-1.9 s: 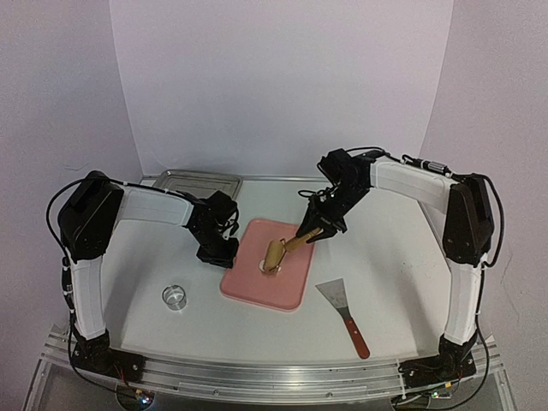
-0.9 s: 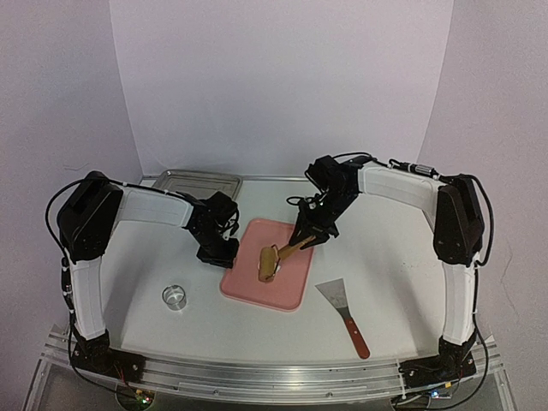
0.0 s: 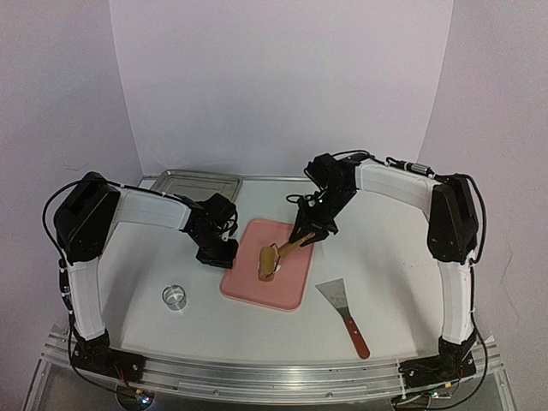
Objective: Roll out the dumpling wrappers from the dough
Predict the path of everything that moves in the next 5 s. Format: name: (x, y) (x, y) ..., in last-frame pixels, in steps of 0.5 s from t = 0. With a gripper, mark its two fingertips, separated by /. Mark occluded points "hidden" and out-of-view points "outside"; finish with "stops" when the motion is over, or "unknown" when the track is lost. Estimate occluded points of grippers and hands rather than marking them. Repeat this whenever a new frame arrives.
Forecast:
wooden dough roller: (278, 256) (281, 255) (283, 254) (281, 253) (279, 254) (280, 253) (276, 253) (271, 253) (269, 253) (267, 250) (273, 241)
pink cutting board: (268, 265) (268, 265) (268, 265) (268, 265) (268, 265) (267, 265) (267, 265) (266, 266) (266, 267) (266, 269) (269, 276)
right gripper: (289, 241)/(301, 247) (293, 240)/(303, 245) (296, 237)/(306, 242) (293, 238)/(303, 242) (290, 238)/(301, 242) (291, 237)/(303, 240) (286, 236)/(297, 240) (281, 236)/(293, 240) (279, 237)/(290, 240) (278, 234)/(289, 238) (283, 226)/(294, 229)

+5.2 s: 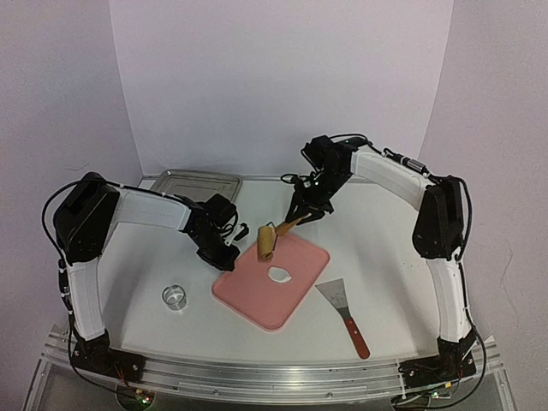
wooden dough roller: (276, 237) (304, 244) (305, 244) (303, 244) (301, 245) (296, 250) (293, 264) stops
pink cutting board: (271, 279) (275, 278) (275, 277) (275, 277) (277, 276) (282, 273) (283, 283) stops
white dough piece: (279, 275) (282, 276) (282, 275) (282, 275) (283, 274) (285, 273) (284, 285) stops
left gripper: (230, 271)/(234, 269) (238, 263)/(242, 261) (223, 266)/(236, 262) (209, 276)/(224, 271) (214, 277)/(219, 276) (221, 261)/(226, 260) (226, 259)/(230, 257) (226, 259)/(230, 258) (226, 259)/(230, 258) (225, 259)/(231, 258) (221, 259)/(234, 259)
right gripper: (286, 222)/(297, 225) (314, 227)/(326, 230) (317, 226)/(329, 229) (316, 226)/(327, 229) (314, 227)/(325, 229) (309, 232)/(321, 234) (305, 246)/(317, 249) (304, 251)/(316, 254) stops

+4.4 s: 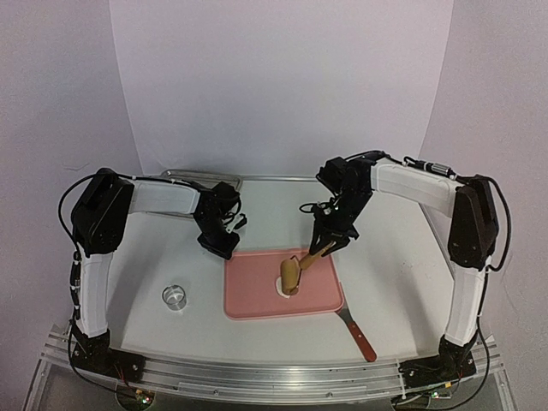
wooden dough roller: (300, 269) (297, 267) (293, 265) (292, 268) (293, 273) (292, 274) (293, 275) (293, 275) (290, 276) (289, 276) (285, 277)
left gripper: (226, 259)/(230, 258) (222, 259)/(233, 259) (218, 259)/(236, 260) (217, 266)/(235, 266) (222, 277)/(230, 275) (223, 277)/(228, 276) stops
right gripper: (310, 253)/(322, 256) (308, 250)/(320, 253) (305, 247)/(317, 250) (304, 250)/(315, 253) (305, 256)/(316, 259) (304, 258)/(316, 261) (304, 259)/(316, 262) (305, 260)/(317, 263) (302, 260)/(313, 263) (301, 260)/(313, 263) (297, 260)/(309, 264)

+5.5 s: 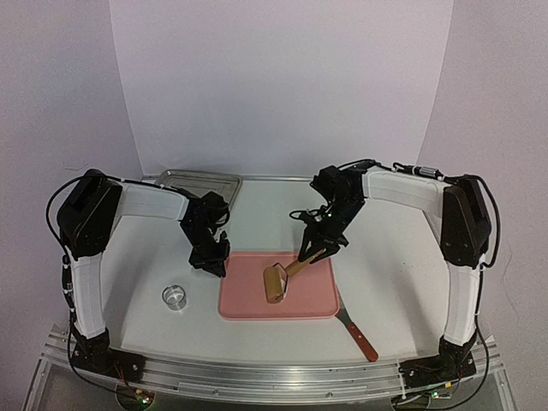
right gripper: (298, 260)/(310, 264) (301, 260)/(313, 264) (306, 260)/(317, 264) (296, 262)/(307, 266) (300, 261)/(312, 264) (303, 261)/(315, 264) (303, 261)/(315, 265) (299, 262)/(311, 265) (304, 262)/(316, 266) (309, 263)/(320, 267) (309, 264)/(320, 267)

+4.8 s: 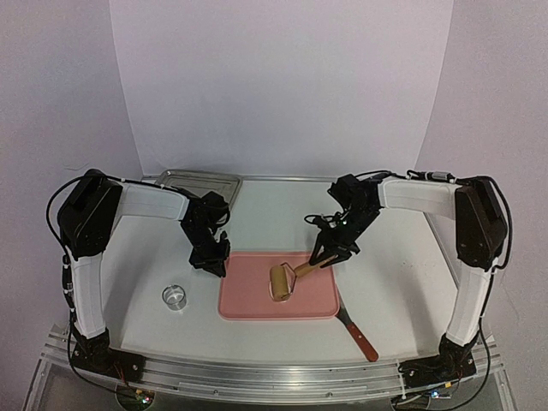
wooden dough roller: (294, 277) (294, 276) (297, 276) (291, 277) (286, 278) (288, 279) (296, 278) (289, 281) (288, 283) (285, 284) (295, 283)
right gripper: (309, 264)/(320, 267) (310, 263)/(321, 267) (313, 263)/(324, 266) (307, 264)/(318, 267) (301, 265)/(313, 269) (304, 266)/(315, 270) (312, 267)/(323, 270) (305, 269)/(316, 273) (304, 271)/(315, 275) (302, 273)/(313, 277) (313, 272)/(324, 277)

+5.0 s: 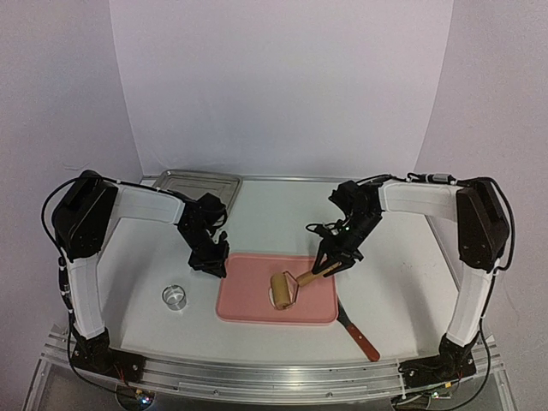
wooden dough roller: (295, 283) (291, 286) (295, 287) (306, 286) (313, 283) (315, 273) (298, 266) (283, 267) (281, 273) stops
pink cutting board: (277, 289) (276, 289) (276, 289) (275, 289) (273, 286) (268, 279) stops
white dough piece: (280, 296) (280, 297) (280, 298) (283, 298) (281, 295) (271, 290) stops
left gripper: (221, 278)/(226, 277) (220, 278)/(225, 277) (220, 278)/(225, 277) (220, 278)/(225, 277) (218, 274)/(223, 273) (216, 264)/(221, 264) (209, 262)/(220, 260) (205, 268)/(218, 266) (207, 275)/(216, 273) stops
right gripper: (313, 272)/(324, 277) (309, 275)/(320, 279) (312, 276)/(323, 280) (323, 276)/(334, 280) (329, 271)/(340, 275) (327, 258)/(339, 261) (310, 252)/(322, 258) (296, 255)/(307, 263) (294, 262)/(305, 269) stops

